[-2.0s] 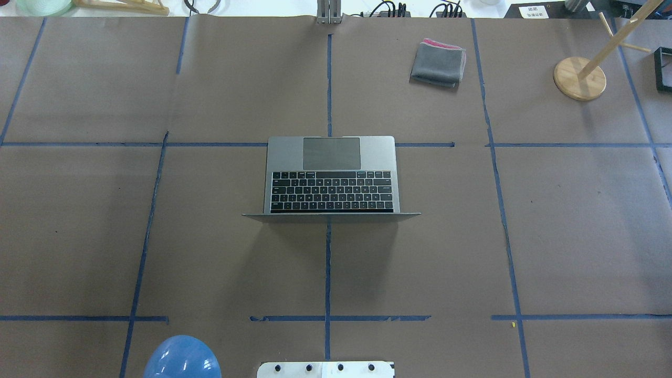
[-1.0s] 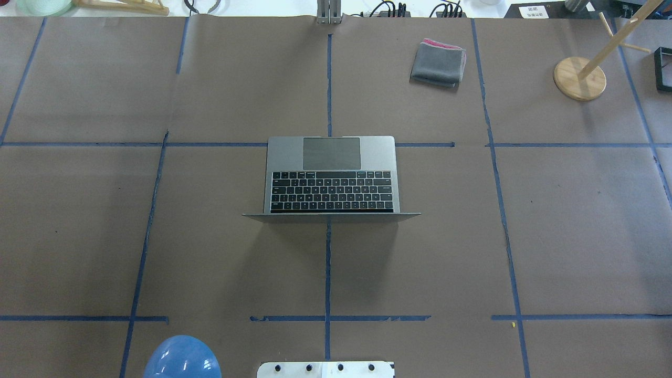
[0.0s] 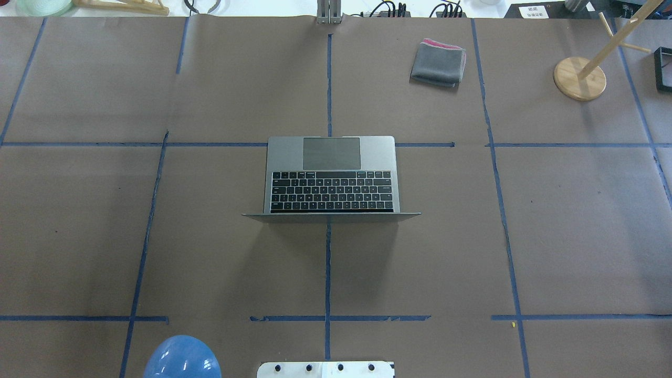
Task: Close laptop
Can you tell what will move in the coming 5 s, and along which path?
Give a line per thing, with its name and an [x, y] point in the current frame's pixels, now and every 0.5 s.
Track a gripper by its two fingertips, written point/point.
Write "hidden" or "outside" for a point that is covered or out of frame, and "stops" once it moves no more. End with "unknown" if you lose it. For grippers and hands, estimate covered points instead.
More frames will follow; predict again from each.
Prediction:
robot's left gripper: outside outside outside outside [43, 134]/[88, 123] [171, 188]/[219, 172] [239, 247]/[262, 241] [278, 265]/[278, 265] [279, 252]/[280, 252] [276, 234]/[276, 234] [275, 195]/[276, 195]
robot's right gripper: outside outside outside outside [652, 129]/outside [520, 147]/[560, 163] [442, 210]/[463, 216] [401, 249]/[401, 249] [376, 251]/[376, 251] [372, 221]/[372, 221] [372, 179]/[372, 179]

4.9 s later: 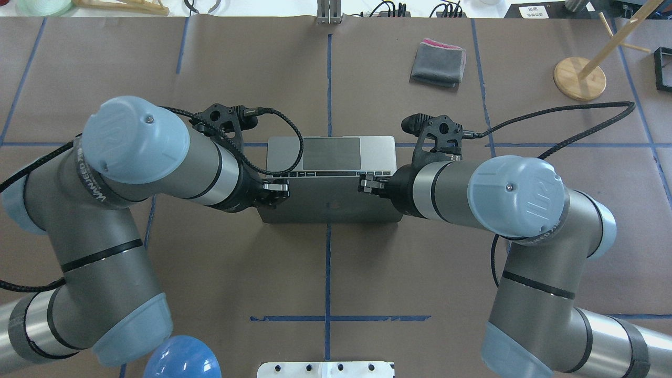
robot's left gripper: [273, 203]/[273, 203] [280, 161]/[280, 161] [276, 143]/[276, 143] [280, 139]/[280, 139] [284, 138]/[284, 138] [288, 138]/[288, 137] [284, 142]/[284, 142] [280, 136]/[292, 134] [226, 119]/[265, 110] [104, 104]/[149, 106] outside
robot's right gripper: [370, 187]/[370, 187] [376, 157]/[376, 157] [370, 149]/[370, 149] [361, 143]/[361, 143] [360, 138]/[360, 138] [367, 132]/[367, 132] [372, 117]/[372, 117] [378, 103]/[382, 105] [423, 97]/[454, 105] [532, 112]/[578, 107] outside

